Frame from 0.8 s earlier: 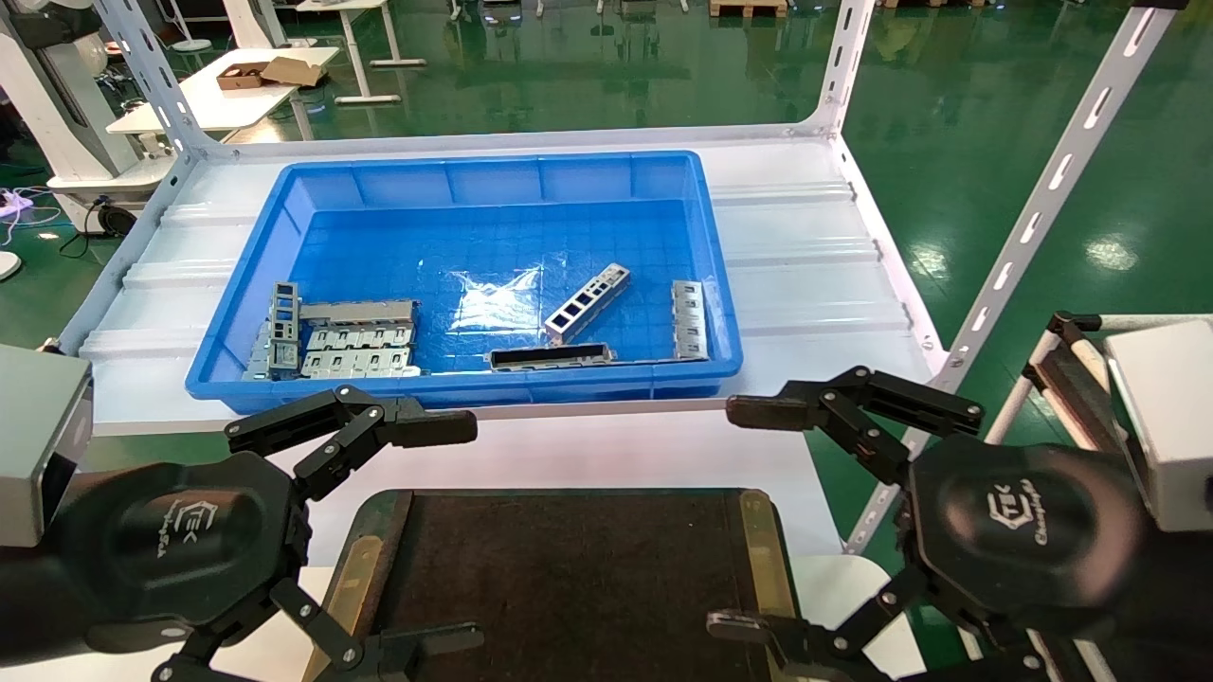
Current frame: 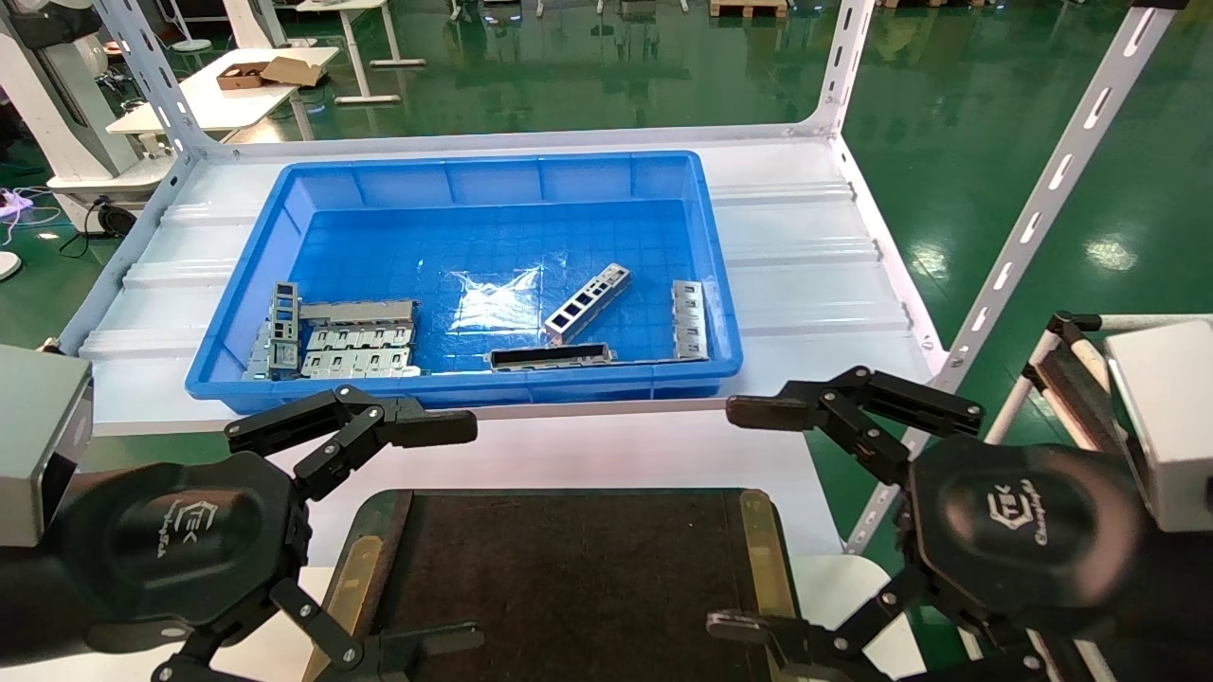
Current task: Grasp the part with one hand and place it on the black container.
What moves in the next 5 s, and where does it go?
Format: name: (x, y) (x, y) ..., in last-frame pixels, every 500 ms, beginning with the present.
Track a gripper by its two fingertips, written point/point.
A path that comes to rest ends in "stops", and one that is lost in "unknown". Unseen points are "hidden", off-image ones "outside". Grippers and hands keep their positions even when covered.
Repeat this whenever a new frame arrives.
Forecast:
perforated silver metal part: (586, 303) (586, 303) (586, 303) (586, 303) (586, 303) (586, 303) (586, 303) (589, 305) (599, 255) (618, 328) (642, 482)
robot's left gripper: (469, 593)/(465, 437) (483, 537)/(468, 405) (530, 379)/(491, 302) (580, 305)/(533, 254) (599, 306)/(550, 265) (595, 317)/(546, 281) (595, 322)/(556, 294) (588, 306)/(569, 294) (590, 258)/(579, 251) (610, 248)/(600, 240) (619, 425)/(612, 413)
robot's right gripper: (781, 599)/(783, 439) (781, 599)/(783, 439) (781, 599)/(783, 439) (781, 599)/(783, 439) (781, 599)/(783, 439) (777, 594)/(780, 441) (763, 570)/(767, 456) (751, 533)/(753, 484) (749, 513)/(750, 502) stops

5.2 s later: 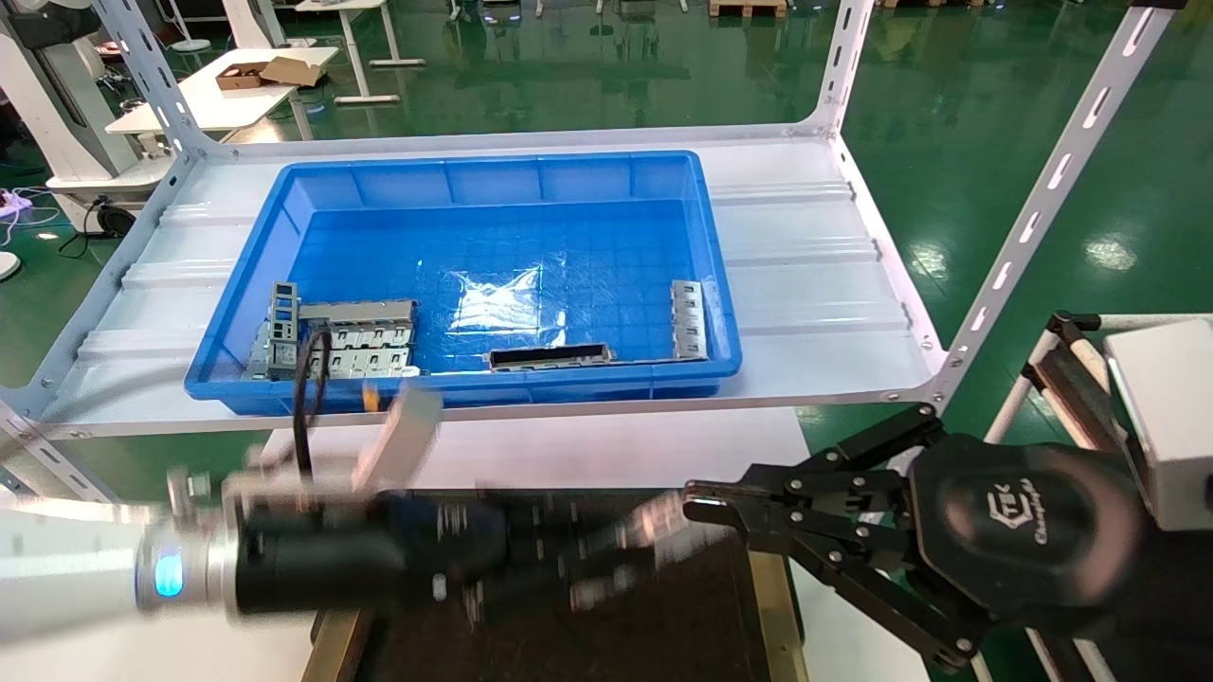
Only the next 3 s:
perforated silver metal part: (652, 544) (614, 597) (570, 563) (581, 553) (586, 553) (588, 558) (589, 563)
robot's left gripper: (623, 523)/(617, 509) (600, 590)/(590, 583) (576, 562)/(564, 561) (585, 546)/(574, 548) (582, 557)/(571, 559) (581, 561)/(568, 563) (594, 543)/(570, 543)

